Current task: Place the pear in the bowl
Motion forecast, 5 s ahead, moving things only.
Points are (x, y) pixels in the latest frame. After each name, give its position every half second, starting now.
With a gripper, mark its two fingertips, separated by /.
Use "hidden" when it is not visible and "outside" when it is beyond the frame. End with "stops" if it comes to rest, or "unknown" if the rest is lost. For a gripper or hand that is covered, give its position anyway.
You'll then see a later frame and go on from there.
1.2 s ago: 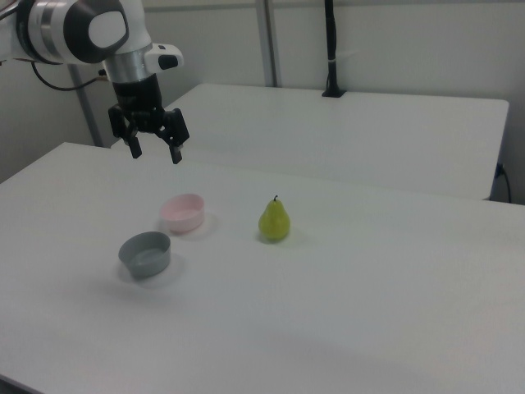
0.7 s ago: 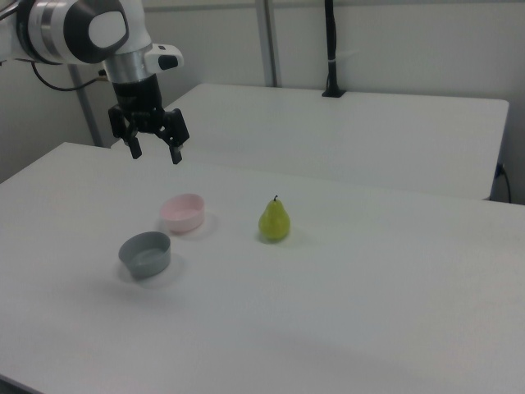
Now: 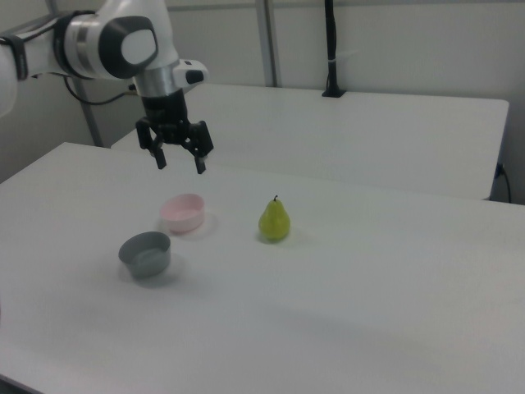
green pear: (275, 221) (275, 221) (275, 221) (275, 221) (275, 221) (275, 221) (274, 221) (273, 206) (271, 187) (258, 178) (243, 172)
gripper: (201, 171)/(165, 168) (235, 181)/(201, 178) (263, 192)/(230, 190) (281, 212)/(249, 210) (289, 222)/(257, 220) (290, 227)/(259, 225) (290, 228)/(264, 226) (291, 223)/(265, 221) (289, 197)/(263, 196) (286, 184)/(260, 183) (279, 181)/(253, 181)

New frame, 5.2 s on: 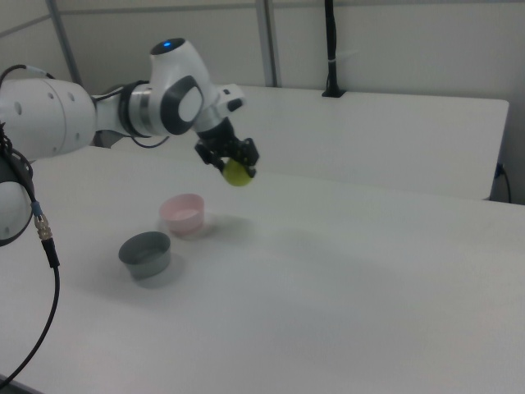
green pear: (236, 169) (203, 170) (172, 171) (173, 181) (174, 191) (175, 196) (176, 197) (178, 205) (179, 209) stops
gripper: (253, 175)/(228, 175) (206, 175)/(183, 174) (188, 177)/(165, 176) (182, 183)/(160, 183) (187, 196)/(165, 197) (191, 201)/(168, 203) (191, 200)/(168, 202) (193, 199)/(166, 201) (193, 197)/(166, 200) (185, 175)/(158, 177) (177, 157)/(145, 157)

